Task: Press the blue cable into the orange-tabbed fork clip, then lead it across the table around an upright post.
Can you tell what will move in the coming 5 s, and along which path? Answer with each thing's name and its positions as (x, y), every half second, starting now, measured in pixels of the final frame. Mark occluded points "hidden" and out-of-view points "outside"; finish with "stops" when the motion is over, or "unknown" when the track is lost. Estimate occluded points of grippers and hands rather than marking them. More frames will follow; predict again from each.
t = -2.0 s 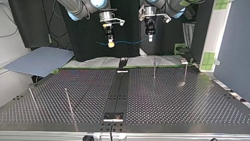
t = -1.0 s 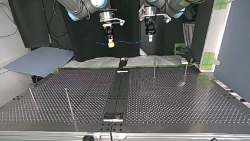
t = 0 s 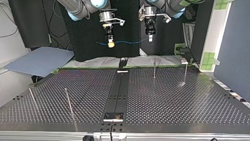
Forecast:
blue cable: (137, 42) (137, 42) (138, 41) (139, 38) (140, 37) (141, 42) (143, 45) (144, 46) (146, 50) (145, 54) (143, 56)
robot's left gripper: (150, 41) (150, 41) (150, 41) (154, 36) (154, 35) (153, 37) (155, 41) (158, 45) (161, 52) (165, 54) (164, 58)
robot's right gripper: (112, 45) (113, 44) (114, 43) (114, 43) (114, 43) (120, 41) (120, 43) (122, 45) (124, 50) (122, 54) (120, 56)

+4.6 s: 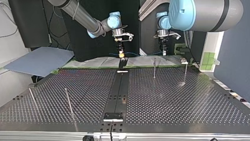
blue cable: (145, 55) (143, 57) (141, 58) (141, 60) (140, 62) (139, 64) stops
robot's left gripper: (165, 55) (164, 58) (164, 60) (163, 62) (163, 65) (163, 69) (165, 69) (165, 66) (163, 61) (162, 57) (159, 55)
robot's right gripper: (122, 55) (119, 56) (117, 57) (117, 58) (116, 61) (113, 65) (110, 67) stops

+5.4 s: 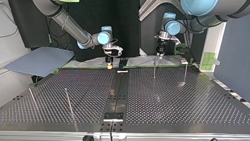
robot's left gripper: (159, 57) (159, 56) (158, 55) (158, 55) (157, 54) (153, 56) (147, 60) (149, 59) (149, 63) stops

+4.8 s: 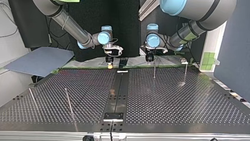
blue cable: (136, 65) (136, 65) (135, 71) (135, 76) (132, 84) (124, 90) (116, 97) (109, 104) (88, 102) (68, 101) (64, 106)
robot's left gripper: (149, 64) (149, 64) (148, 68) (149, 70) (147, 77) (147, 87) (147, 96) (144, 104) (126, 101) (111, 94) (94, 88)
robot's right gripper: (111, 66) (111, 66) (111, 70) (112, 73) (111, 77) (106, 86) (95, 95) (71, 104) (42, 108) (31, 105) (29, 105)

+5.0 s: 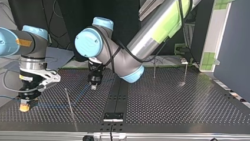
blue cable: (64, 106) (61, 108) (61, 104) (64, 103) (67, 103) (71, 101) (75, 100) (76, 100) (75, 100) (73, 99) (70, 98)
robot's left gripper: (94, 88) (91, 94) (90, 100) (85, 113) (85, 106) (89, 99) (89, 98) (88, 98) (88, 98) (81, 98) (77, 97)
robot's right gripper: (29, 105) (25, 105) (27, 98) (37, 94) (38, 96) (44, 94) (53, 90) (56, 90) (56, 89) (54, 89) (53, 89)

